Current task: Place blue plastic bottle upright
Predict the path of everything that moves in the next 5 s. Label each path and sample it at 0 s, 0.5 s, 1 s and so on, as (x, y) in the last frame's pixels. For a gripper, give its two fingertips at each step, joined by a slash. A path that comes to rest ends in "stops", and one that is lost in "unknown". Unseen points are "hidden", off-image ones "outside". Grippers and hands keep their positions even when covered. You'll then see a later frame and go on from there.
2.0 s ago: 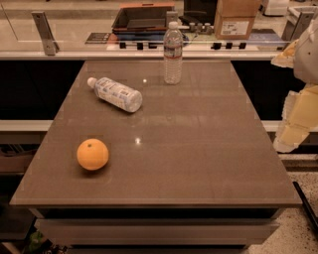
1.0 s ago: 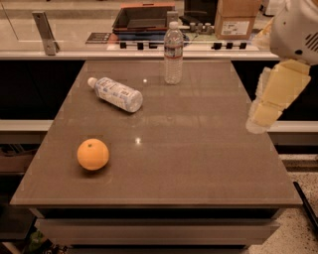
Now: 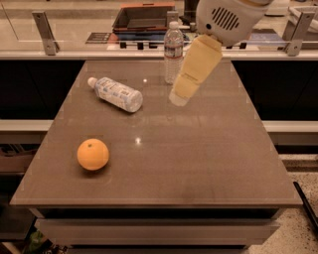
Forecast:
robot gripper with yellow fingers: (176, 103)/(195, 29) (145, 92)/(168, 25) (128, 88)/(154, 27) (120, 84)/(149, 26) (115, 75)/(149, 23) (109, 72)/(150, 26) (102, 76)/(155, 39) (93, 86)/(141, 46) (85, 94)/(130, 54) (91, 98)/(134, 60) (98, 100)/(139, 63)

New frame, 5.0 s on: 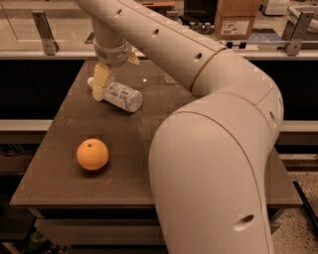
plastic bottle with blue and white label: (116, 95) (116, 95) (116, 95) (116, 95) (116, 95) (116, 95) (115, 94) (114, 94) (119, 92) (127, 86) (132, 77)
robot gripper with yellow fingers: (98, 100)/(139, 63) (98, 99)/(138, 65) (96, 101)/(136, 69) (93, 104)/(135, 73) (98, 104)/(129, 80) (103, 101)/(122, 85) (101, 99)/(120, 85) (101, 98)/(119, 85) (106, 97)/(125, 83) (114, 91)/(133, 78) (118, 82)/(137, 70)

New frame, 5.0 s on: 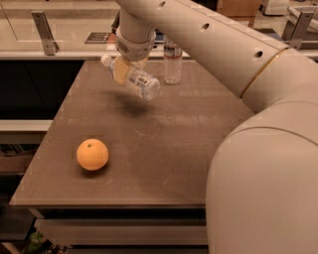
plastic bottle with blue and white label: (132, 77) (130, 64) (127, 54) (126, 52) (124, 51) (121, 49) (114, 47) (110, 51) (105, 55) (101, 55) (101, 54)
robot gripper with yellow fingers: (118, 82)/(137, 70) (116, 70)/(133, 58) (114, 60)/(130, 48) (114, 59)/(129, 46) (113, 59)/(127, 45) (111, 58)/(124, 43) (105, 58)/(118, 41) (101, 61)/(114, 45) (96, 65)/(109, 49) (91, 65)/(105, 48) (91, 65)/(106, 47)

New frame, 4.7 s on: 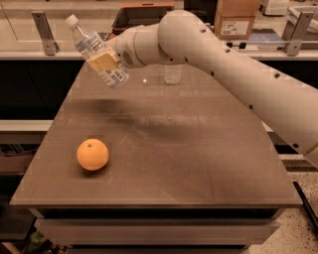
plastic bottle with blue and white label: (99, 54) (101, 54) (103, 57) (104, 61) (106, 65) (108, 68) (109, 69) (109, 70) stops
robot gripper with yellow fingers: (89, 64)/(104, 47) (92, 65)/(107, 47) (94, 68)/(110, 50) (95, 73)/(112, 54) (97, 77)/(113, 58) (98, 79)/(115, 61) (98, 79)/(116, 62) (99, 80)/(116, 63) (99, 80)/(116, 64) stops

